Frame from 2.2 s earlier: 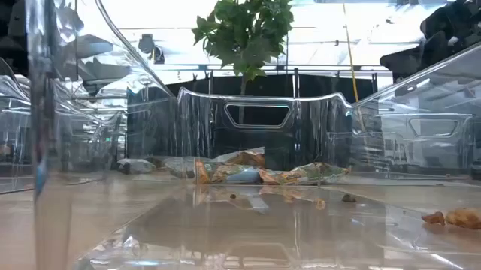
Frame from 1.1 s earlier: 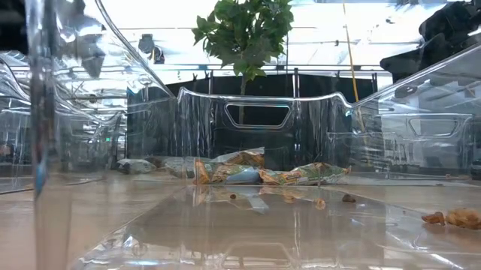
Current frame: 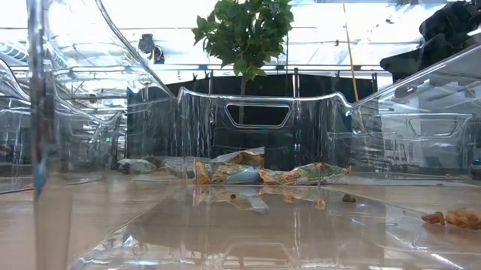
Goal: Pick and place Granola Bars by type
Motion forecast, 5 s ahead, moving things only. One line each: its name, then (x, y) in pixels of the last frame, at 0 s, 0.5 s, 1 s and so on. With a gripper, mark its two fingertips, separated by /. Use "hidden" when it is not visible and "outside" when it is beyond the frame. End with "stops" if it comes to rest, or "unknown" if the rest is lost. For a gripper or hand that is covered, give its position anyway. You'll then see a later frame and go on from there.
blue and red granola bar: hidden hidden hidden hidden hidden (23, 32) (23, 22) hidden (266, 43) (286, 53) (287, 52)
clear plastic bin: (56, 139) (56, 139) (56, 139) (52, 138) (47, 135) (45, 132) stops
left gripper: outside outside outside outside outside outside outside outside (233, 54)/(236, 49) (257, 66)/(260, 60) (256, 65)/(259, 59)
right gripper: (380, 62)/(381, 65) (379, 70)/(380, 73) (378, 78)/(379, 81) (378, 81)/(379, 84) (378, 81)/(379, 84) (378, 81)/(379, 84) (377, 78)/(378, 81) (375, 60)/(375, 63) (373, 37)/(370, 47) (363, 31)/(351, 51) (324, 32)/(316, 49)

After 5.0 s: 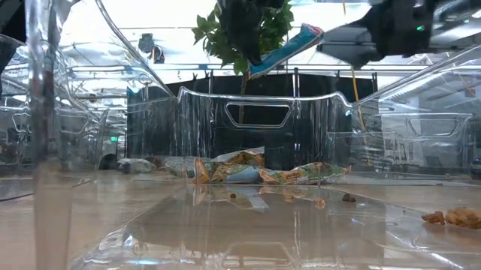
blue and red granola bar: (287, 52) (287, 53) (288, 54) (288, 55) (289, 59) (290, 61) (301, 54) (315, 45) (329, 37) (341, 47) (355, 74)
left gripper: (256, 65)/(259, 59) (257, 65)/(260, 59) (258, 65)/(261, 59) (259, 65)/(262, 59) (262, 63)/(265, 58) (267, 59)/(265, 56) (245, 47)/(242, 42) (218, 32)/(213, 26) (190, 16)/(185, 9) (158, 32)/(157, 24) (125, 48)/(138, 37)
right gripper: (324, 32)/(316, 49) (317, 33)/(314, 50) (309, 33)/(311, 52) (302, 34)/(308, 53) (297, 52)/(303, 63) (294, 57)/(299, 63) (307, 50)/(311, 55) (325, 41)/(327, 46) (342, 31)/(343, 36) (352, 42)/(354, 47) (361, 69)/(363, 73)

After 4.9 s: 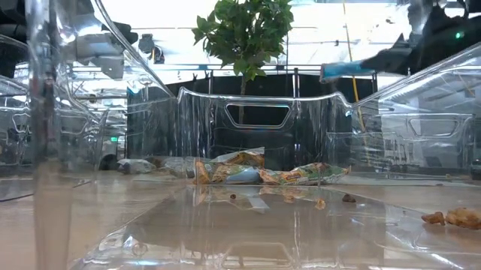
blue and red granola bar: (353, 69) (361, 92) (371, 117) (391, 167) (395, 168) stops
left gripper: (125, 48)/(138, 37) (125, 48)/(138, 37) (125, 48)/(138, 38) (125, 48)/(138, 39) (123, 49)/(127, 48) (118, 56)/(117, 56) (110, 73)/(106, 70) stops
right gripper: (360, 65)/(362, 68) (366, 87)/(368, 91) (374, 110)/(377, 114) (370, 109)/(387, 117) (370, 109)/(387, 117) (371, 97)/(383, 106) (386, 49)/(379, 61) (430, 39)/(427, 46) outside outside outside

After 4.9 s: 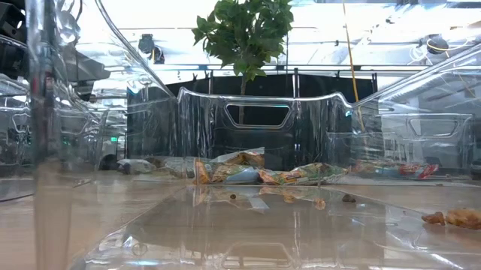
chocolate chip granola bar: hidden (473, 174) (468, 178) (466, 179) (466, 179) (466, 179) (465, 179) (457, 180) (442, 163) (449, 164) (440, 156)
right gripper: outside outside outside outside outside (467, 142)/(479, 147) (455, 158)/(479, 171) (457, 170)/(479, 184) (448, 163)/(459, 167) (453, 168)/(461, 169) (434, 157)/(441, 159)

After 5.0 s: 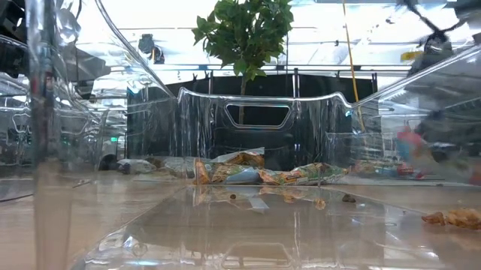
chocolate chip granola bar: (440, 156) (373, 81) (364, 62) (371, 70) (379, 88) (388, 115) (388, 126) (386, 133) (384, 140) (384, 142) (373, 164)
right gripper: (434, 157)/(441, 159) (370, 73)/(374, 79) (358, 54)/(362, 61) (362, 64)/(365, 68) (369, 84)/(373, 87) (380, 109)/(384, 113) (381, 119)/(385, 123) (379, 126)/(384, 129) (377, 133)/(383, 136) (374, 133)/(388, 137) (360, 106)/(384, 119)

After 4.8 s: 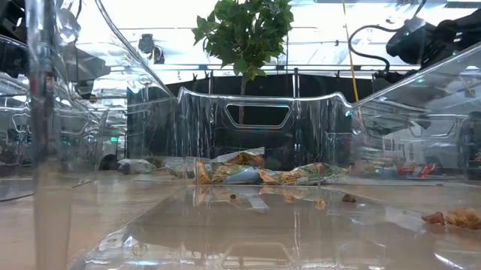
right gripper: (367, 129)/(397, 136) (351, 71)/(365, 94) (384, 18)/(404, 39) outside outside outside outside outside outside (472, 169)/(479, 174) (465, 157)/(479, 163)

